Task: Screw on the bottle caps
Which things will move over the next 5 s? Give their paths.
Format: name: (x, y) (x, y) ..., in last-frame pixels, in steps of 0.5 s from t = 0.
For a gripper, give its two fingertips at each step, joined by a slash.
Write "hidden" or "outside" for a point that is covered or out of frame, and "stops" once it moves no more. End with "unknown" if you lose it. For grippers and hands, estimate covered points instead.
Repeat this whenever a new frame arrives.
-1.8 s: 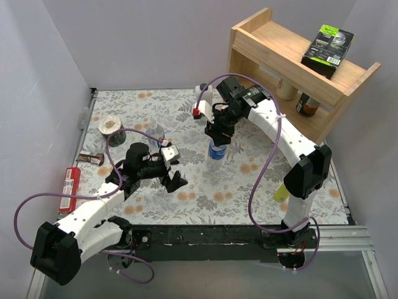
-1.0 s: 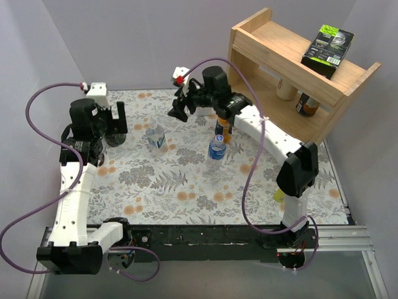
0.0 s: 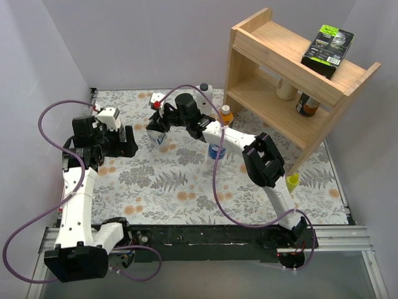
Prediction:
clear plastic water bottle: (158, 136) (154, 124) (153, 124) (153, 125) (153, 125) (152, 124) (141, 119) (121, 116) (110, 122) (112, 124) (115, 124)
robot's left gripper: (115, 146)/(137, 147) (134, 137)/(151, 147) (146, 132)/(160, 142) (154, 133)/(164, 143) (152, 134)/(164, 145) (155, 137)/(161, 142) (143, 134)/(151, 138) (127, 136)/(137, 137) (108, 144)/(118, 141) (116, 143)/(126, 142) (118, 144)/(128, 143)
robot's right gripper: (148, 124)/(149, 120) (147, 112)/(150, 107) (146, 109)/(149, 105) (147, 110)/(149, 107) (148, 108)/(151, 104) (154, 108)/(158, 101) (169, 124)/(168, 112) (174, 189)/(167, 178) (166, 194)/(160, 184) (164, 195)/(158, 186) (162, 196)/(157, 189)

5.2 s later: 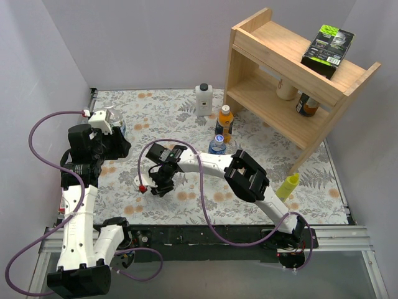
clear plastic water bottle: (116, 124) (106, 111) (120, 109) (137, 116) (158, 144) (164, 159) (170, 173) stops
robot's left gripper: (119, 144)/(129, 144) (109, 130)/(120, 130) (124, 131)/(134, 132) (140, 132)/(149, 136) (165, 172)/(168, 181) (171, 174)/(174, 184) (173, 175)/(176, 184) (173, 173)/(176, 183) (171, 173)/(175, 182) stops
robot's right gripper: (161, 195)/(157, 191) (164, 172)/(161, 166) (179, 141)/(178, 134) (190, 118)/(190, 111) (186, 136)/(185, 129) (176, 159)/(173, 152) (173, 163)/(170, 156) (171, 165)/(168, 159) (170, 165)/(167, 159) (170, 163)/(167, 156) (174, 166)/(170, 159)

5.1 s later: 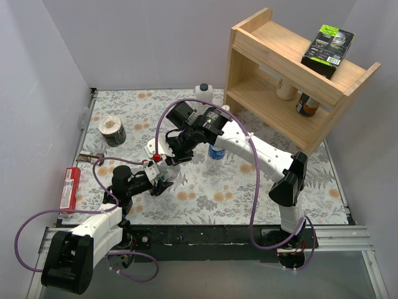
clear plastic water bottle: (168, 171) (167, 171) (167, 173) (166, 173) (166, 173) (154, 161) (118, 128) (107, 118) (111, 117) (114, 117) (115, 117)
robot's left gripper: (168, 173)/(173, 181) (168, 173)/(172, 181) (167, 173)/(172, 182) (167, 174)/(171, 183) (167, 175)/(172, 183) (162, 165)/(168, 173) (119, 138)/(129, 137) (113, 129)/(124, 127) (120, 129)/(129, 128) (122, 129)/(132, 129) (123, 130)/(132, 130)
robot's right gripper: (174, 165)/(170, 159) (175, 165)/(171, 159) (177, 167)/(173, 160) (178, 169)/(174, 163) (178, 166)/(174, 160) (195, 165)/(192, 159) (191, 178)/(188, 173) (184, 194)/(178, 183) (189, 188)/(184, 178) (185, 189)/(181, 180) (185, 188)/(181, 181)

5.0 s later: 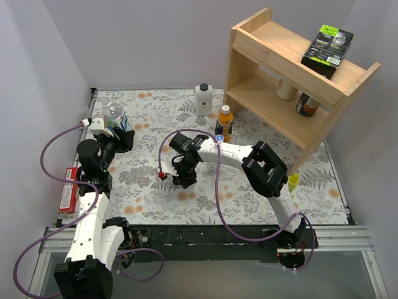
clear plastic water bottle: (115, 117) (117, 119) (120, 121) (131, 128) (157, 146) (181, 170) stops
robot's left gripper: (123, 130)/(132, 130) (125, 132)/(134, 132) (126, 134)/(135, 134) (131, 138)/(140, 139) (165, 159)/(170, 165) (185, 174)/(187, 184) (186, 177)/(188, 187) (186, 176)/(188, 186) (186, 175)/(188, 185) stops
robot's right gripper: (185, 188)/(181, 181) (184, 187)/(181, 180) (183, 187)/(180, 182) (184, 187)/(182, 182) (194, 162)/(191, 155) (194, 161)/(191, 154) (191, 167)/(188, 160) (187, 167)/(184, 159) stops

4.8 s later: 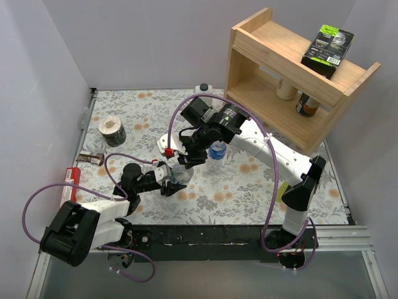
clear plastic water bottle: (181, 174) (179, 171) (178, 168) (180, 168) (181, 167) (181, 166) (180, 165) (180, 164) stops
robot's left gripper: (184, 175)/(187, 184) (180, 174)/(184, 183) (181, 168)/(185, 177) (185, 172)/(188, 181) (186, 174)/(188, 183) (186, 173)/(189, 182) (186, 173)/(188, 181) (185, 171)/(188, 179) (184, 168)/(187, 175) stops
robot's right gripper: (186, 168)/(183, 161) (183, 164)/(182, 157) (188, 175)/(188, 156) (198, 162)/(197, 140) (186, 170)/(179, 147) (187, 171)/(179, 149) (187, 170)/(180, 148) (188, 169)/(181, 147) (197, 171)/(191, 150) (188, 156)/(183, 132) (183, 165)/(177, 142)

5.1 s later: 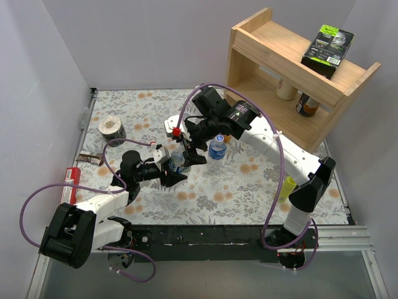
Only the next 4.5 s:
clear plastic water bottle: (179, 161) (179, 159) (178, 157) (182, 159) (182, 160) (180, 156) (178, 147) (180, 151) (180, 150) (181, 148)
small white bottle cap: hidden hidden hidden (189, 148) hidden hidden hidden (182, 133) (182, 133) hidden
robot's left gripper: (184, 167)/(187, 176) (185, 168)/(188, 175) (182, 165)/(185, 172) (182, 165)/(184, 175) (182, 165)/(184, 174) (179, 156)/(184, 164) (177, 155)/(182, 161) (184, 161)/(187, 168) (185, 160)/(188, 168) (184, 156)/(189, 163)
robot's right gripper: (183, 165)/(177, 142) (187, 164)/(181, 142) (199, 165)/(195, 145) (197, 158)/(189, 138) (193, 159)/(188, 148) (186, 144)/(185, 137) (190, 144)/(190, 130) (183, 139)/(182, 125) (180, 135)/(179, 129) (178, 132)/(179, 127)

